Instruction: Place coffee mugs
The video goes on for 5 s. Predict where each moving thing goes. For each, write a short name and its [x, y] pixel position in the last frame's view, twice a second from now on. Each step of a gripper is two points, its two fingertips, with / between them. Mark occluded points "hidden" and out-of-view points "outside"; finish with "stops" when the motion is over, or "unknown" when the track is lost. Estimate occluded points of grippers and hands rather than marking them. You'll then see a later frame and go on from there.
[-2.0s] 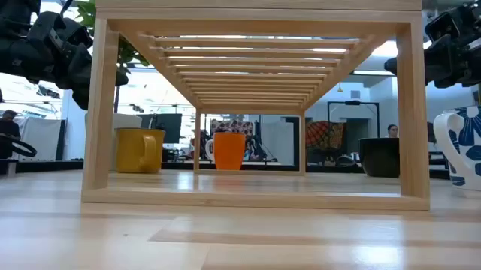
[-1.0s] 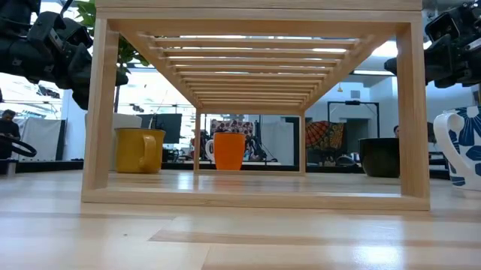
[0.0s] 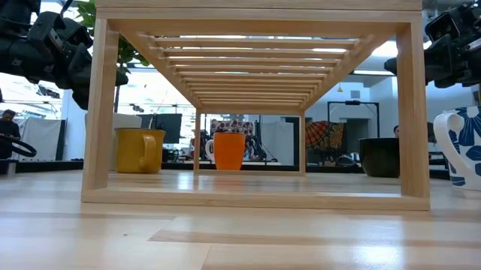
left gripper: [86, 110]/[126, 80] [86, 110]/[126, 80] [86, 110]/[126, 80] [88, 94]/[126, 65] [99, 105]/[128, 83] [113, 122]/[130, 109] [126, 140]/[133, 135] [124, 136]/[128, 133] outside outside outside

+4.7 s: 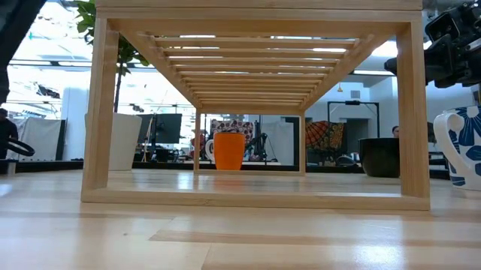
right gripper: [385, 66]/[418, 87] [385, 66]/[418, 87] [385, 66]/[418, 87] [385, 66]/[418, 87] [385, 66]/[418, 87] [385, 66]/[418, 87] [385, 66]/[418, 87] [391, 43]/[419, 58] [389, 43]/[408, 59] [383, 83]/[399, 94] [374, 94]/[391, 100]

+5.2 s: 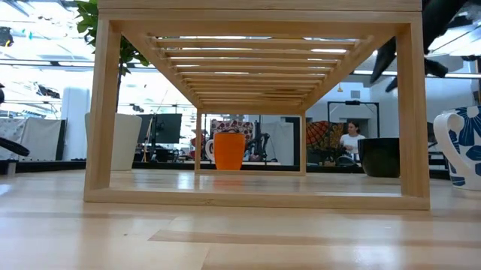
right gripper: [371, 84]/[386, 92] [369, 80]/[384, 89] [367, 76]/[382, 86] stops

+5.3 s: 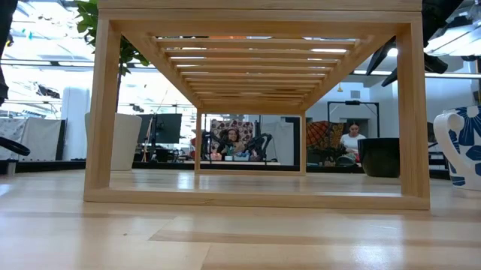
right gripper: [367, 75]/[382, 86] [367, 75]/[382, 86] [385, 74]/[404, 81] [402, 74]/[426, 76] [434, 81]/[454, 82] [467, 95]/[479, 95] [464, 113]/[479, 113] [460, 124]/[473, 124] outside outside outside

